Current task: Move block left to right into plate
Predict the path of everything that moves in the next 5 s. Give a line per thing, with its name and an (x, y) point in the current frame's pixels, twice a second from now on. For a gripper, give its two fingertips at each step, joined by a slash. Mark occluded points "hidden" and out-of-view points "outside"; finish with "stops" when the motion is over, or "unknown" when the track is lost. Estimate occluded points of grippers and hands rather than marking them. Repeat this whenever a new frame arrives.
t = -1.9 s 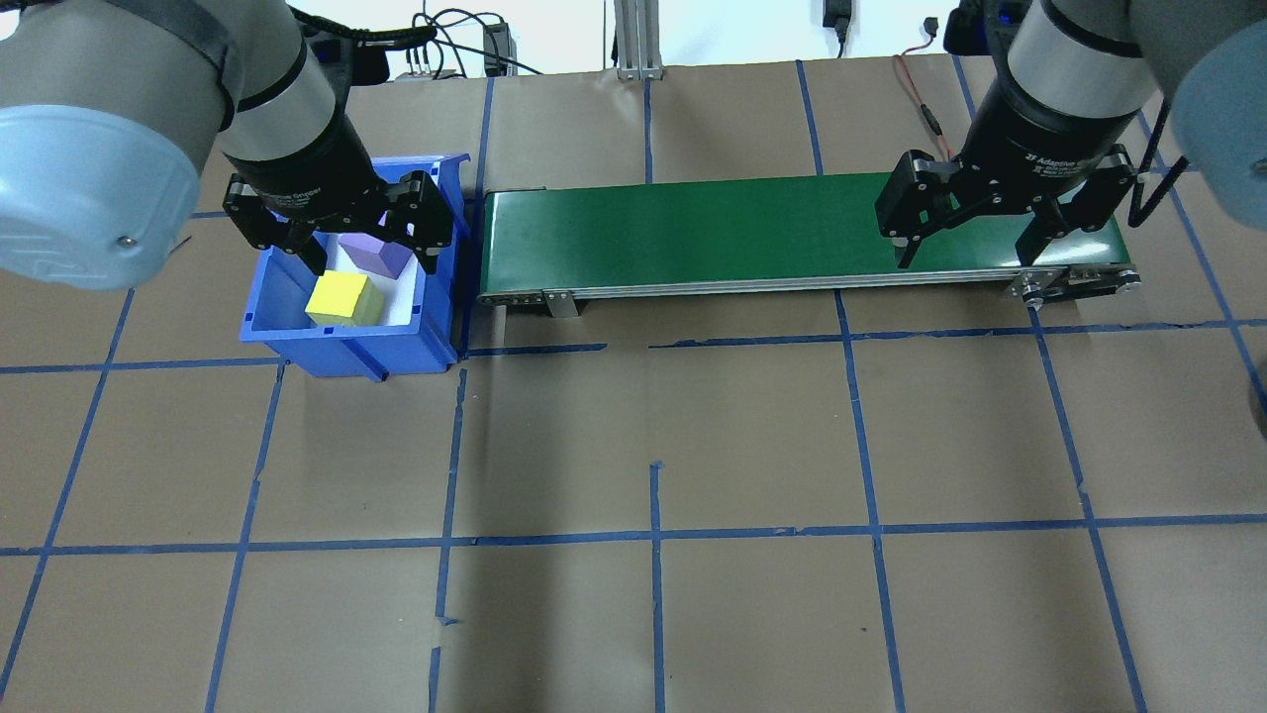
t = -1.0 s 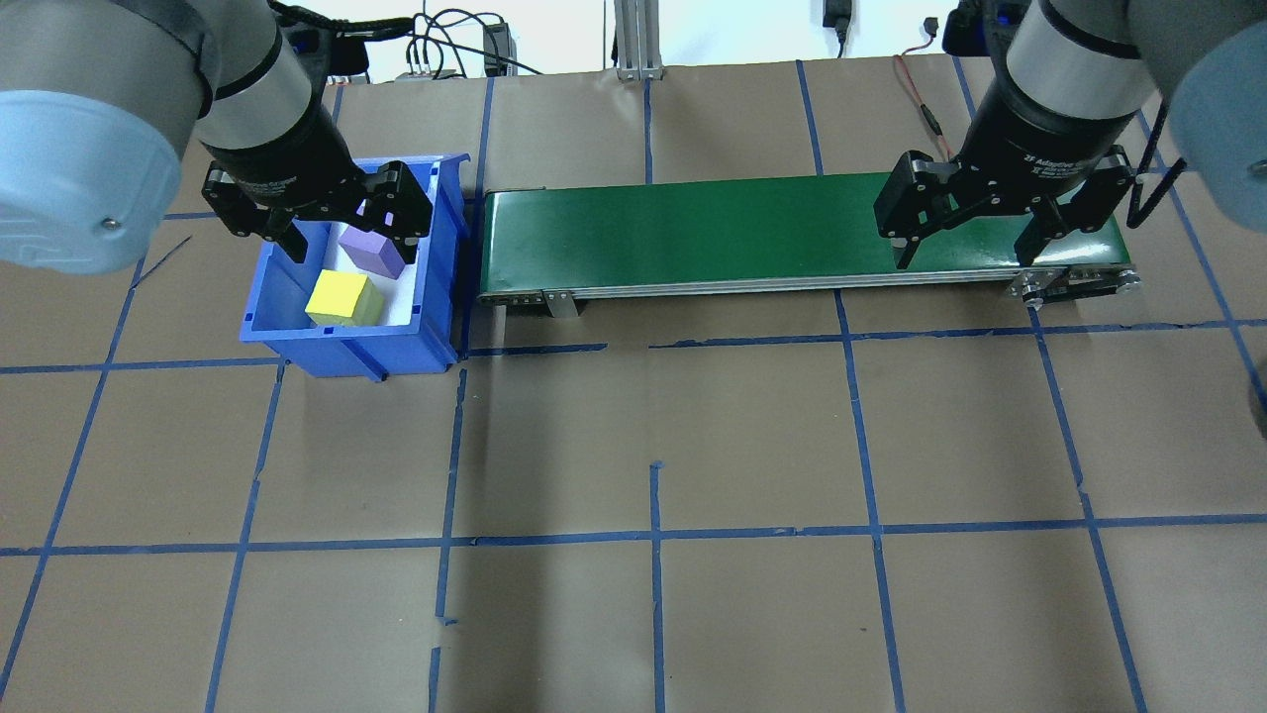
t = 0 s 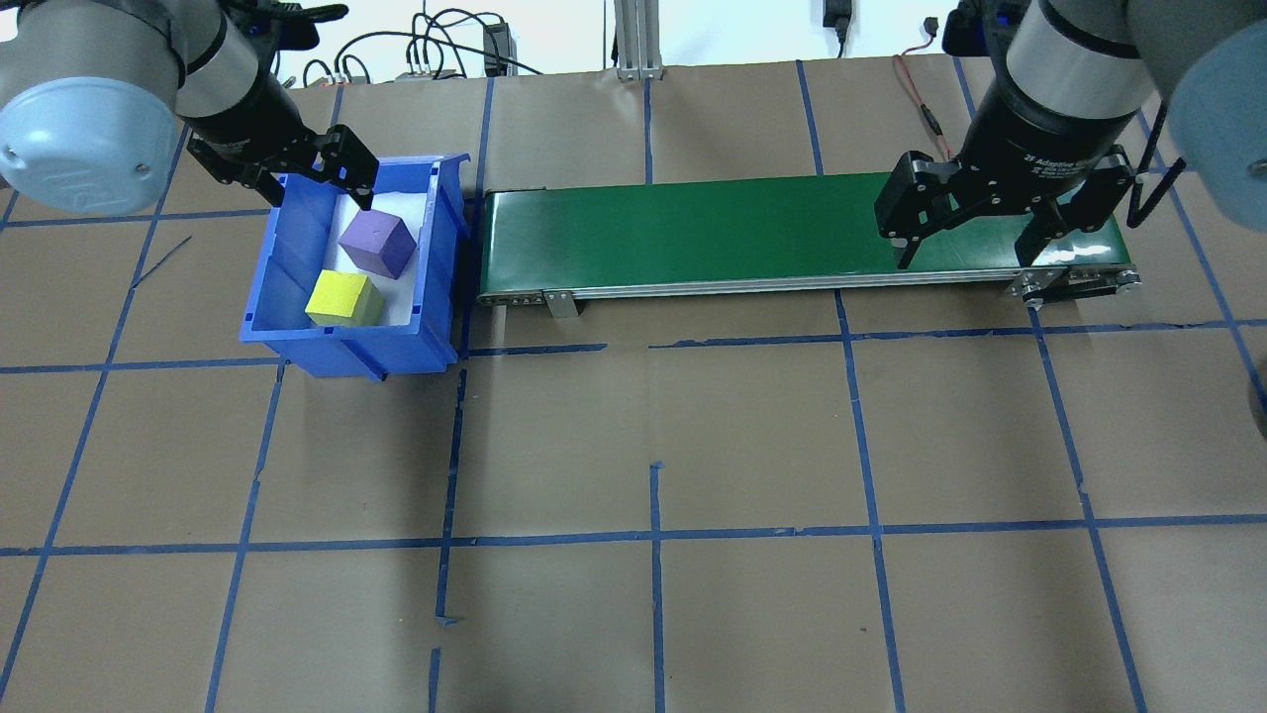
purple block: (378, 242) (378, 242) (378, 242) (378, 242) (378, 242) (378, 242) (378, 242) (379, 238) (370, 207) (373, 159) (458, 182)
robot's left gripper: (285, 198)/(368, 202) (283, 197)/(358, 201) (305, 196)/(371, 197) (332, 211)/(397, 213) (340, 218)/(403, 226) (341, 217)/(402, 227) (349, 230)/(406, 240) (367, 243)/(399, 249) (346, 203)/(381, 209) (344, 146)/(385, 152) (437, 169)/(476, 172)

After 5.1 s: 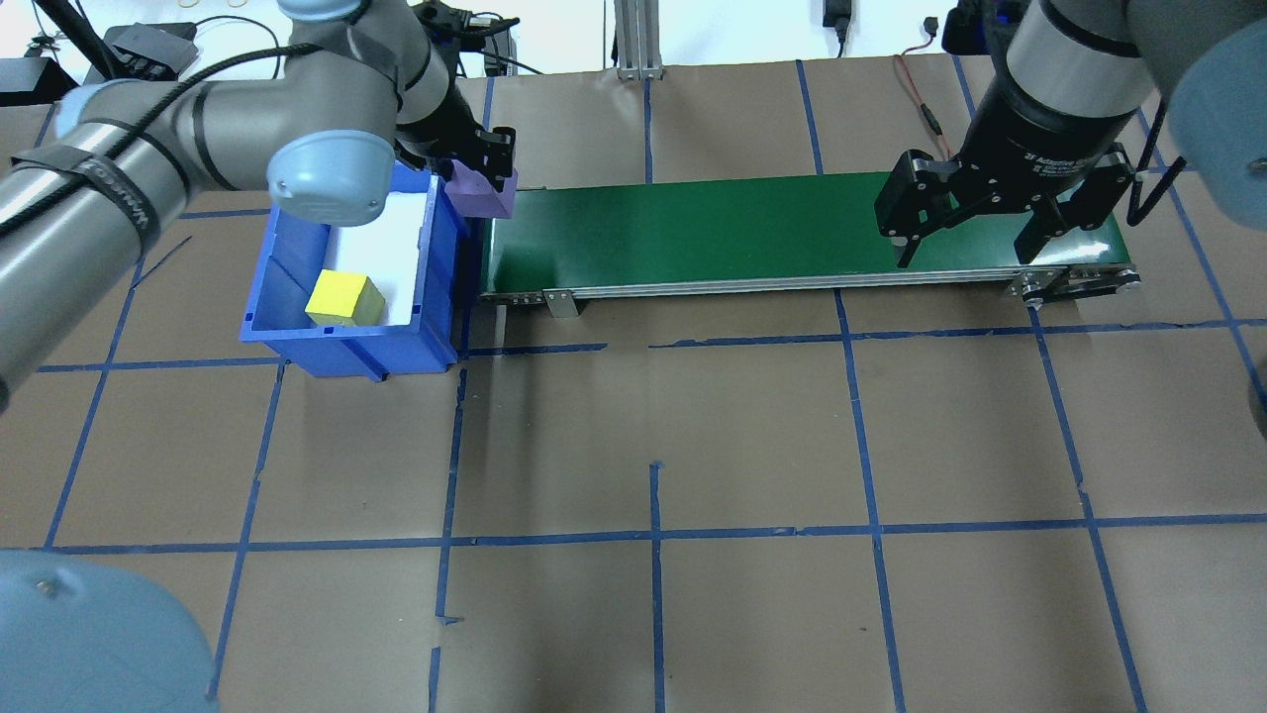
purple block: (481, 188) (522, 205) (556, 211) (581, 207) (606, 206) (632, 206) (658, 204) (684, 204) (709, 203) (729, 202) (758, 201)
robot's left gripper: (459, 180)/(498, 182) (485, 199)/(555, 200) (484, 191)/(556, 192) (389, 160)/(466, 166) (301, 195)/(376, 203) (304, 237)/(370, 252) (314, 241)/(378, 258) (302, 247)/(366, 267) (307, 269)/(370, 287) (310, 277)/(372, 295) (312, 281)/(373, 299)
robot's right gripper: (903, 258)/(1016, 256) (905, 257)/(1018, 256) (910, 256)/(1023, 256) (949, 234)/(1060, 239) (1026, 205)/(1130, 210) (1032, 193)/(1125, 193) (1022, 191)/(1104, 193) (1002, 190)/(1076, 191) (1009, 210)/(1082, 207) (1019, 208)/(1092, 210) (1009, 177)/(1076, 183)

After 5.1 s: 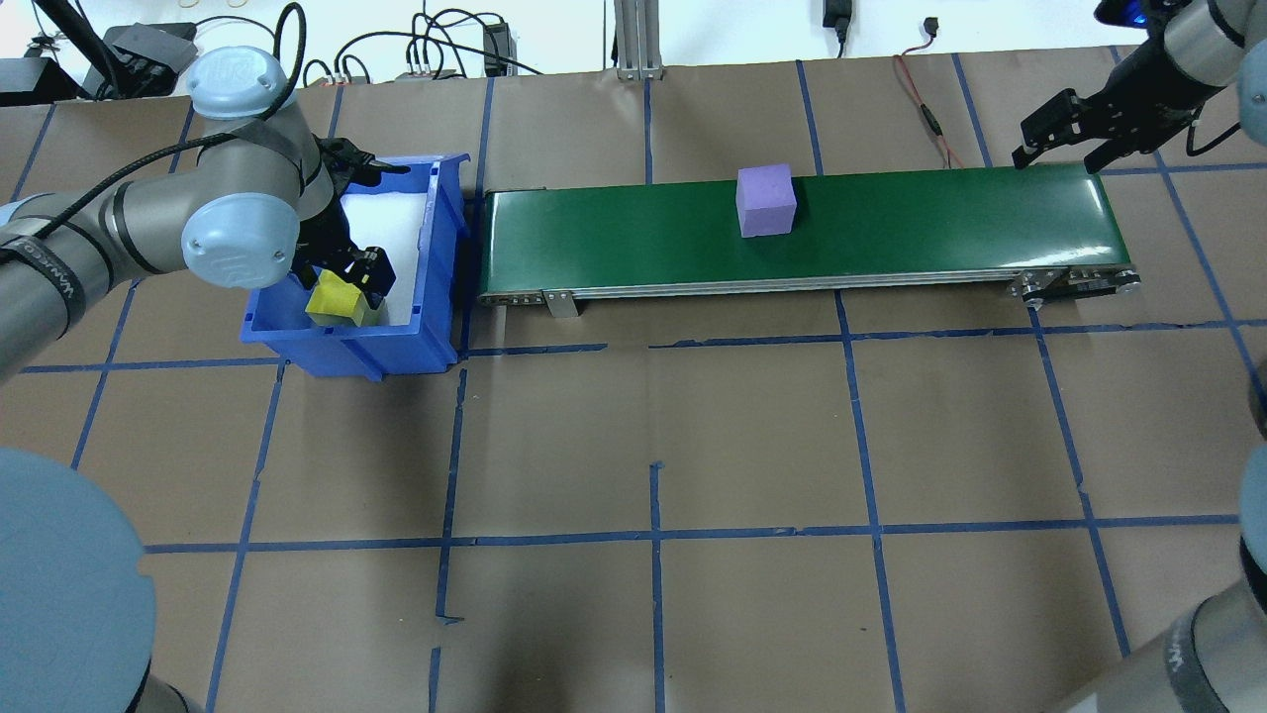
purple block: (766, 200) (789, 200) (811, 198) (840, 196) (867, 196) (890, 195) (912, 194) (942, 192) (969, 192) (1001, 192) (1028, 190)
yellow block: (344, 301) (346, 299) (326, 267) (362, 196) (472, 209) (506, 215) (525, 219) (537, 218) (568, 218) (598, 216) (624, 216)
robot's left gripper: (315, 284)/(374, 301) (328, 290)/(366, 302) (299, 247)/(344, 259) (323, 179)/(378, 192) (444, 194)/(497, 197) (491, 217)/(539, 217) (500, 214)/(549, 213) (490, 201)/(561, 200) (486, 181)/(558, 180) (435, 176)/(519, 176) (360, 203)/(455, 203)
robot's right gripper: (1016, 166)/(1083, 171) (1015, 139)/(1080, 145) (1011, 135)/(1075, 138) (1010, 140)/(1074, 143) (1006, 149)/(1069, 152) (1003, 150)/(1066, 154) (990, 154)/(1050, 162) (985, 158)/(1045, 168) (977, 166)/(1036, 176) (978, 180)/(1037, 189) (1014, 197)/(1040, 199)

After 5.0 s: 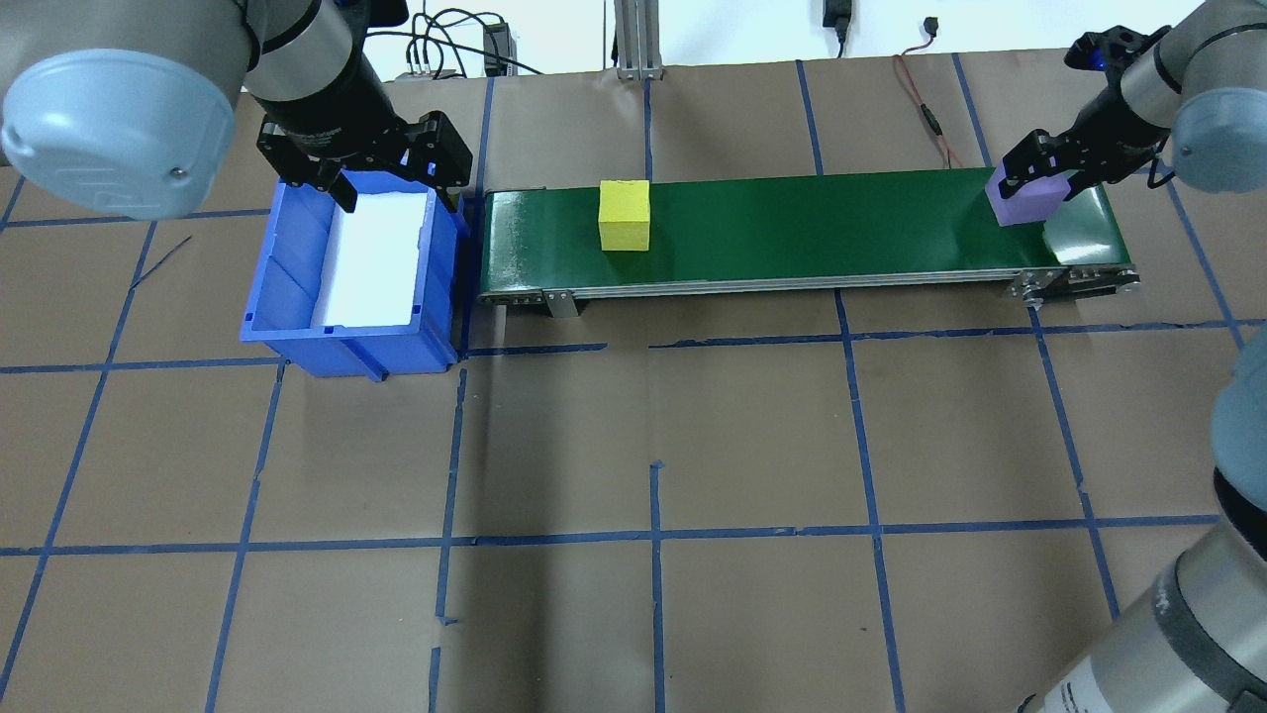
purple block: (1027, 190) (1101, 202) (1245, 257) hidden hidden hidden hidden hidden hidden hidden hidden
yellow block: (624, 216) (652, 214) (680, 212) (704, 211) (732, 210) (760, 209) (784, 208) (811, 207) (841, 205) (868, 204) (896, 203)
robot's left gripper: (360, 202)/(455, 202) (333, 228)/(432, 232) (283, 267)/(391, 275) stops
robot's right gripper: (1013, 197)/(1040, 199) (1081, 201)/(1106, 199) (1254, 270)/outside outside outside outside (1249, 244)/outside (1050, 174)/(1123, 188) (948, 162)/(1012, 178) (897, 178)/(960, 190) (887, 188)/(950, 203)

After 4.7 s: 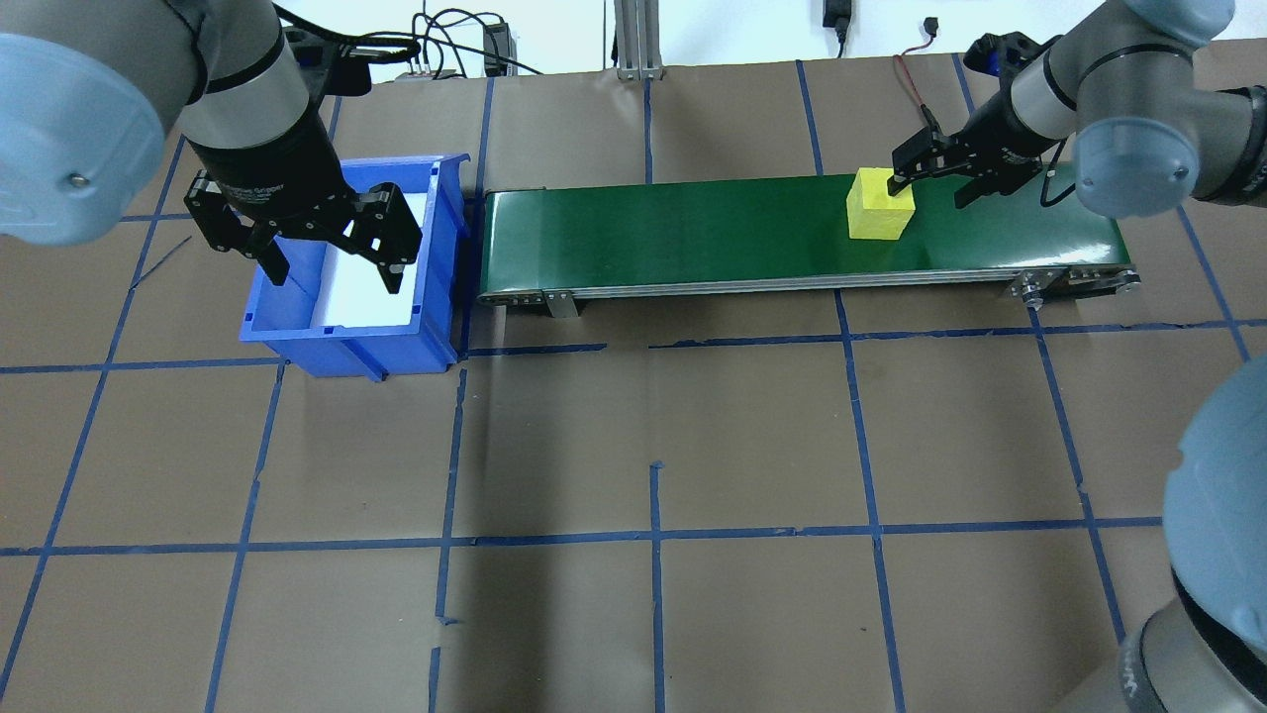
yellow block: (879, 204) (909, 202) (939, 202) (1009, 198) (1106, 199) hidden hidden hidden hidden hidden hidden
robot's right gripper: (892, 190)/(955, 203) (884, 185)/(947, 201) (903, 203)/(956, 213) (977, 212)/(1005, 215) (1119, 220)/(1151, 222) outside outside outside outside outside outside

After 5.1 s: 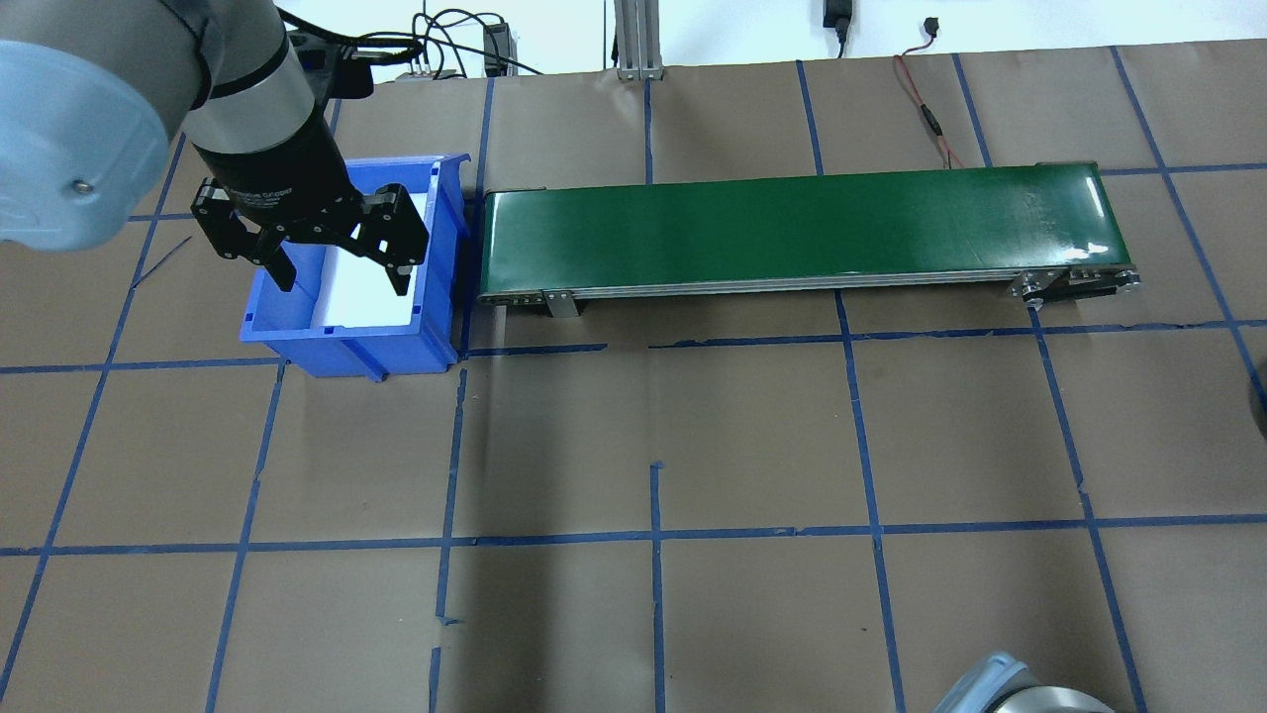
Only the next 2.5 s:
robot's right gripper: outside outside (1003, 205)/(1140, 192) (897, 222)/(1015, 208) (865, 231)/(976, 223) (852, 230)/(959, 224)

